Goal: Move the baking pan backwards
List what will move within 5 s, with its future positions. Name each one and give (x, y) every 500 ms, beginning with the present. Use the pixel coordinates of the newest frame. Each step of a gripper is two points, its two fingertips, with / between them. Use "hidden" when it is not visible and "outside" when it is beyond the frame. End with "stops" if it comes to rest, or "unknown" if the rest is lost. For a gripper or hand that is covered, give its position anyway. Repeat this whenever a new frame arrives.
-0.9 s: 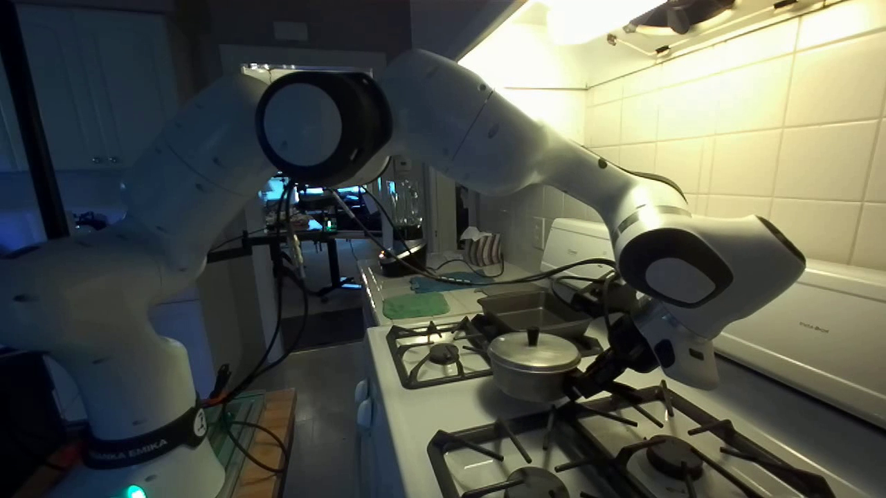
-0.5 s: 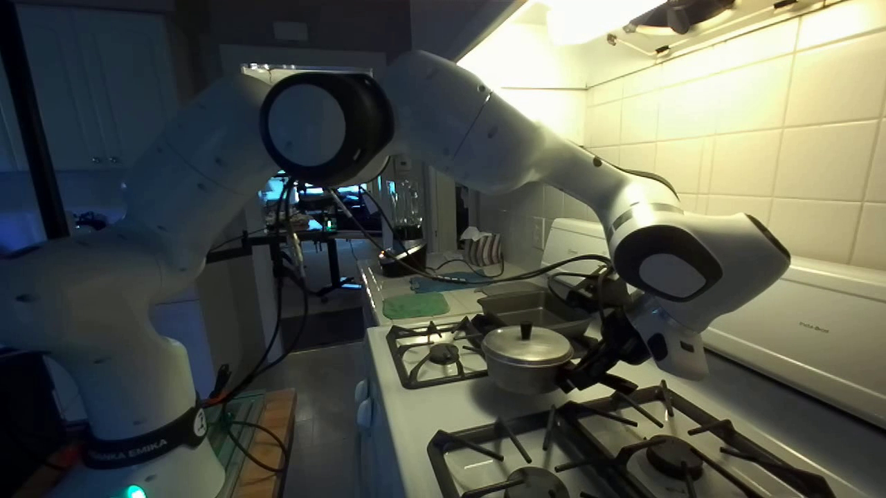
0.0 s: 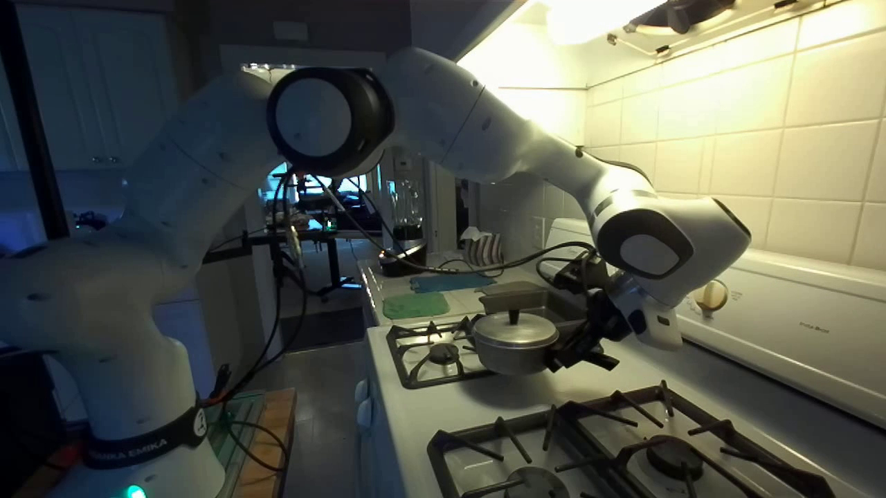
lidded metal saucepan: (516, 343) (498, 337) (479, 331) (467, 330) (457, 329) (451, 326) (447, 325) stops
gripper: (550, 371)/(557, 362) (530, 358)/(537, 350) (507, 356)/(514, 348) (494, 350)/(500, 343) (487, 349)/(493, 341) (481, 346)/(486, 338) (478, 343)/(483, 335) (478, 343)/(483, 335) (475, 345)/(480, 337) stops

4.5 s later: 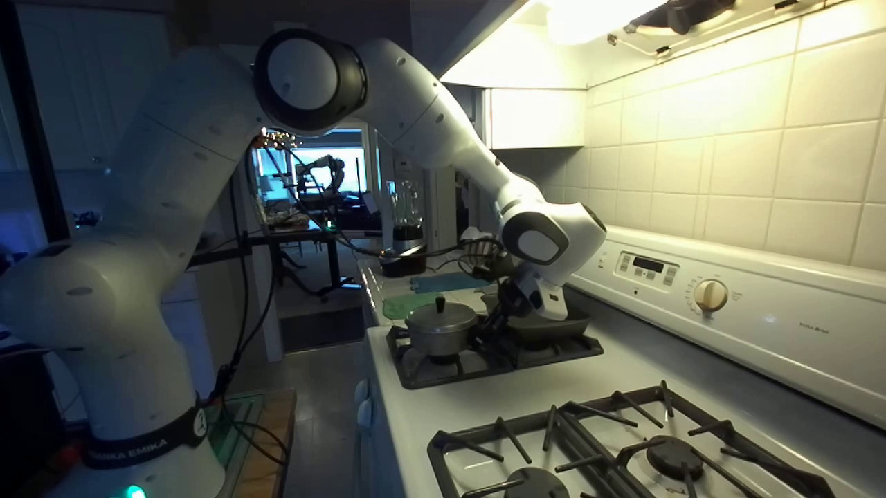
gripper: (473, 347)/(478, 339) (472, 348)/(480, 336) (472, 349)/(484, 331) (478, 341)/(488, 321) (485, 331)/(492, 309) (473, 331)/(477, 311) (454, 332)/(457, 313) (439, 329)/(441, 309) (441, 325)/(435, 303) (449, 314)/(436, 291) (458, 306)/(439, 284)

